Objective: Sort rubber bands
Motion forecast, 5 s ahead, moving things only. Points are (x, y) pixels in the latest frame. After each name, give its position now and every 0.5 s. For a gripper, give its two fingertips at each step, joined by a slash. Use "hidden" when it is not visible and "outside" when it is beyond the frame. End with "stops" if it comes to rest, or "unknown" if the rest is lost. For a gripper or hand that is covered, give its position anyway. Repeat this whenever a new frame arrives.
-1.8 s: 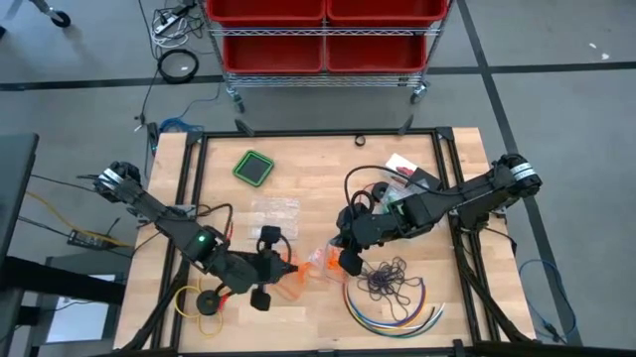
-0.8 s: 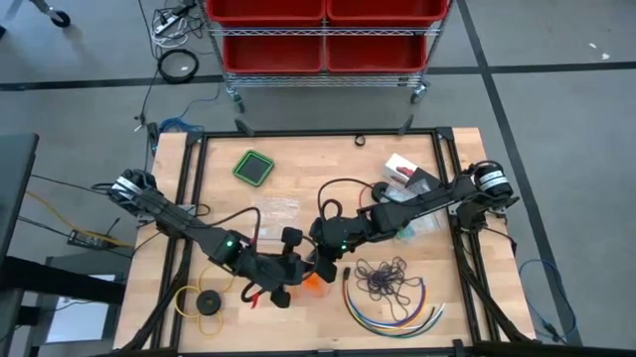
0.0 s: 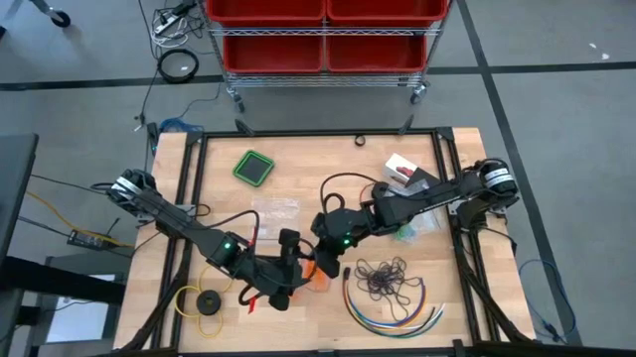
clear zip bag with orange rubber bands: (314, 275) (339, 248) (362, 272) (356, 275) (352, 277) (347, 273) (338, 278) stops
robot's left gripper: (314, 257)/(311, 277) (293, 263)/(290, 281) (283, 285)/(280, 300) (279, 283)/(276, 297) (280, 298)/(280, 298) (316, 295)/(316, 295) (339, 270)/(339, 270) (327, 266)/(327, 266) (335, 263)/(332, 279) (322, 258)/(318, 278) (297, 254)/(295, 272)
robot's right gripper: (308, 259)/(308, 259) (333, 237)/(333, 237) (352, 255)/(352, 255) (347, 259)/(347, 259) (343, 260)/(343, 260) (339, 256)/(339, 256) (330, 260)/(330, 260) (328, 262)/(328, 262) stops

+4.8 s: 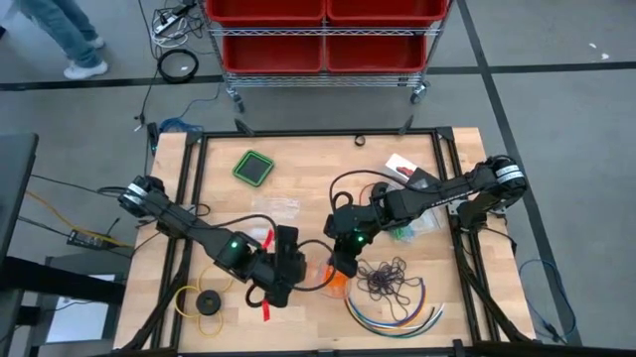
robot's left gripper: (305, 254)/(302, 272) (296, 278)/(294, 293) (298, 281)/(296, 295) (302, 289)/(301, 292) (290, 290)/(290, 291) (278, 267)/(278, 276) (266, 252)/(267, 262) (274, 254)/(274, 263) (277, 262)/(277, 263) (283, 258)/(283, 258) (284, 251)/(284, 256)

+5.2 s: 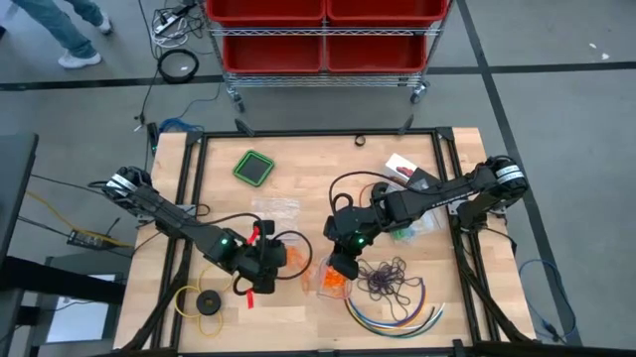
robot's left gripper: (283, 250)/(283, 257) (283, 273)/(282, 278) (274, 261)/(274, 276) (284, 265)/(284, 277) (286, 289)/(286, 289) (315, 289)/(315, 289) (330, 282)/(330, 282) (329, 260)/(329, 261) (326, 266)/(325, 277) (303, 256)/(302, 271) (286, 259)/(286, 272)

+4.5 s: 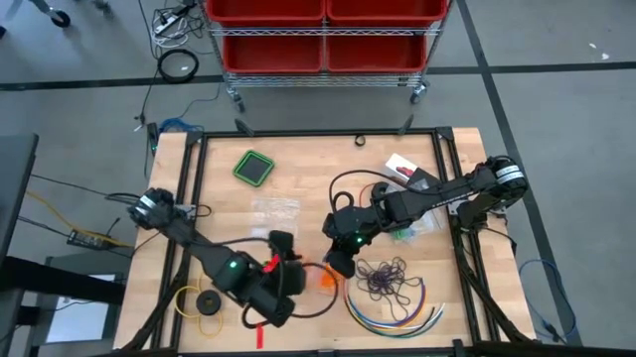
robot's left gripper: (303, 256)/(302, 271) (286, 259)/(286, 272) (292, 257)/(293, 268) (294, 263)/(294, 263) (292, 274)/(292, 274) (327, 302)/(327, 302) (327, 268)/(327, 269) (319, 264)/(319, 274) (319, 260)/(318, 283) (291, 264)/(289, 282) (283, 252)/(286, 265)

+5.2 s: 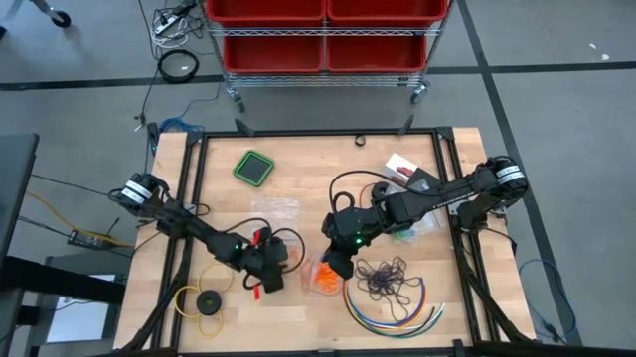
robot's left gripper: (284, 253)/(287, 265) (284, 266)/(284, 266) (309, 311)/(309, 311) (332, 283)/(332, 283) (326, 273)/(324, 282) (316, 278)/(311, 296) (309, 272)/(304, 290) (291, 274)/(286, 293) (305, 279)/(301, 292) (286, 269)/(283, 281) (286, 270)/(284, 281)

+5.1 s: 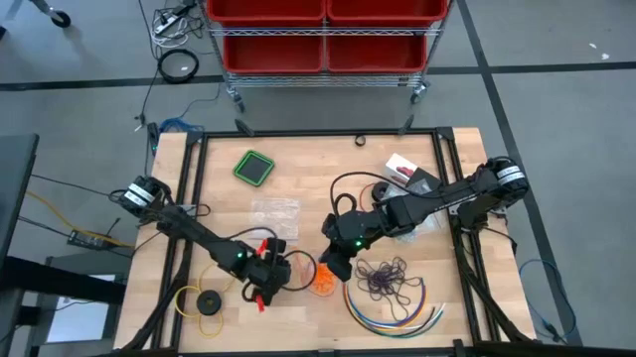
pile of orange rubber bands: (300, 261) (300, 261) (301, 262) (302, 265) (303, 270) (310, 283) hidden hidden hidden hidden hidden
robot's left gripper: (286, 267)/(283, 278) (294, 248)/(290, 258) (295, 245)/(290, 255) (299, 247)/(296, 253) (292, 265)/(292, 265) (304, 283)/(304, 283) (321, 263)/(321, 264) (318, 263)/(313, 273) (311, 247)/(307, 260) (292, 235)/(289, 250) (290, 260)/(287, 274)

